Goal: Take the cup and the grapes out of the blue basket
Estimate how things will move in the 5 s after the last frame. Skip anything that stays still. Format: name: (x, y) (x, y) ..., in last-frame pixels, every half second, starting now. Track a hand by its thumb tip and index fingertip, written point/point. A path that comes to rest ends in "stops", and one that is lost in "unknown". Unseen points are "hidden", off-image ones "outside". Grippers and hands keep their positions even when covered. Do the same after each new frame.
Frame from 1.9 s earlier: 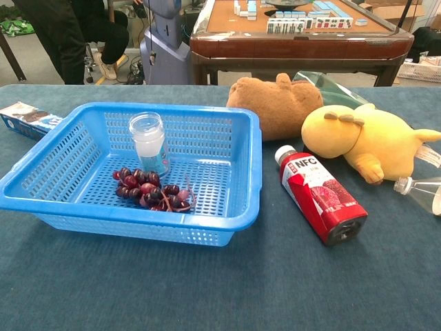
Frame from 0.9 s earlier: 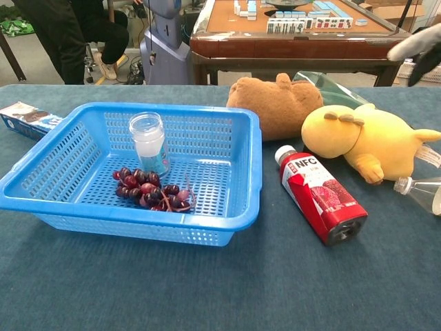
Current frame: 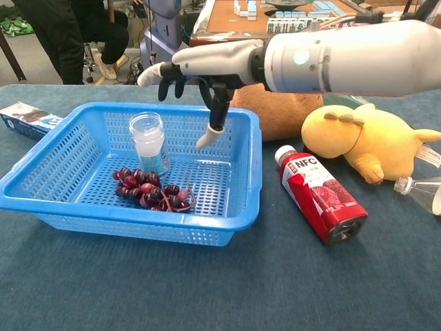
clear plastic cup with blue label: (150, 144) (150, 144) (150, 144) (143, 139) (181, 59) (225, 52) (207, 74) (197, 98) (196, 116) stops
right robot hand: (198, 146)/(140, 84) (163, 149)/(121, 94) (152, 153)/(123, 118) (141, 142)/(125, 122) (181, 58)/(161, 37) (225, 50)/(209, 30) (205, 72)/(191, 51) (197, 76)/(181, 49) (247, 51)/(227, 13) (369, 44)/(347, 2) (433, 62)/(415, 3)
left robot hand: outside outside outside outside outside outside outside outside outside (0, 121)/(32, 68) (53, 146)/(92, 99)

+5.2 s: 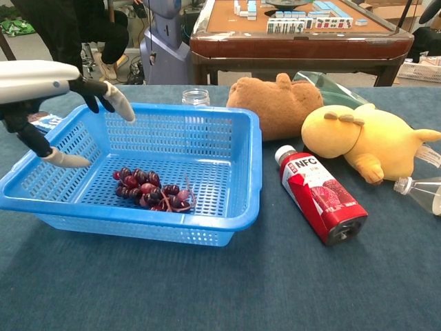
bunch of dark red grapes: (152, 190) (152, 190) (152, 190) (152, 191) (151, 190) (146, 187) (127, 152) (50, 83) (6, 105) (8, 161) (8, 172)
left robot hand: (88, 163)/(132, 119) (118, 187)/(157, 151) (130, 205)/(167, 173) (131, 209)/(165, 183) (135, 208)/(162, 186) (136, 201)/(156, 180) (123, 165)/(137, 147) (56, 95)/(63, 72) outside (10, 132)/(20, 92) outside

